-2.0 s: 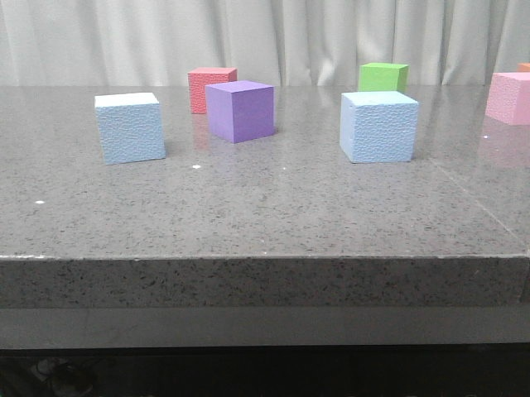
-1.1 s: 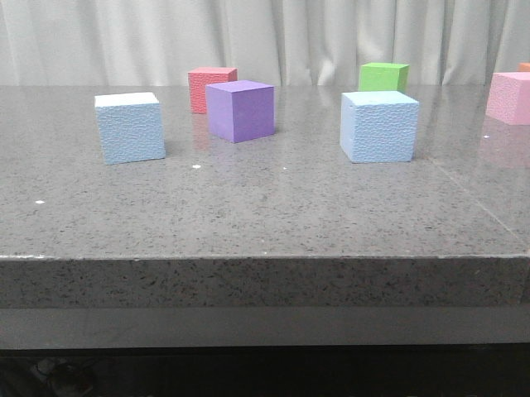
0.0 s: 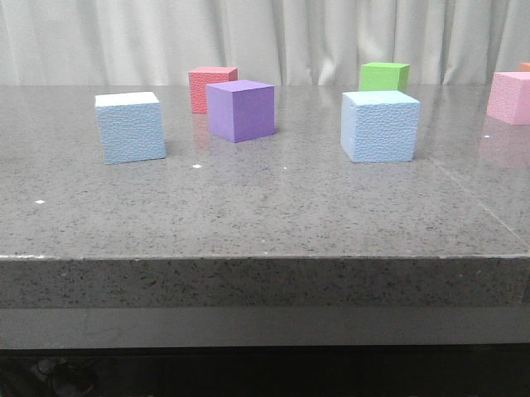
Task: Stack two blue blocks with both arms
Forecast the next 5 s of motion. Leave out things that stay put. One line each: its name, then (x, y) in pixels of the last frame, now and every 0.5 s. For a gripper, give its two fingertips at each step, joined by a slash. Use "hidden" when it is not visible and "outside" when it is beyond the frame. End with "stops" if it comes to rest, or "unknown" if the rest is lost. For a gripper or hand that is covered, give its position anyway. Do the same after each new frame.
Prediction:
light blue foam block: (378, 127) (378, 127) (378, 127) (378, 127) (385, 123) (322, 117) (287, 131) stops
robot's left gripper: outside outside outside outside outside outside outside outside outside outside (56, 34)/(124, 28)
robot's right gripper: outside outside (427, 6)/(497, 21) (356, 62)/(416, 69) (351, 108)/(396, 114) (281, 90)/(330, 94) (251, 107)/(312, 111) (283, 4)/(354, 4) (445, 26)/(501, 27) (449, 27)/(503, 29) (450, 28)/(503, 30)

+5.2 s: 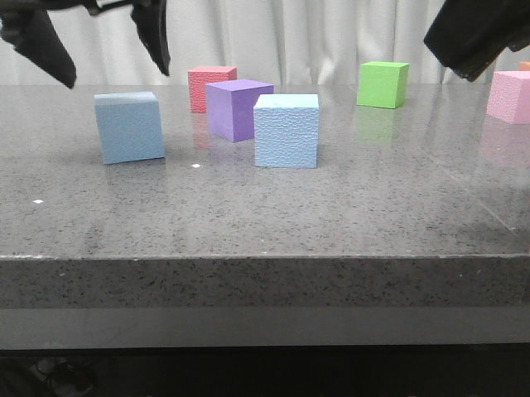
light blue foam block: (129, 128) (129, 128) (133, 93) (247, 23) (265, 47) (283, 71) stops
robot's left gripper: (83, 73)/(149, 65) (105, 127)/(159, 119) (117, 92)/(164, 87) (227, 16)/(278, 12) (262, 58)/(312, 58) (260, 55)/(321, 54) outside outside outside outside outside
robot's right gripper: (450, 28)/(503, 30) (450, 28)/(503, 30) (450, 28)/(503, 30) (450, 28)/(503, 30) (450, 29)/(503, 30) (450, 29)/(503, 30) (450, 29)/(504, 30) (447, 26)/(500, 30) (466, 8)/(525, 20) outside outside

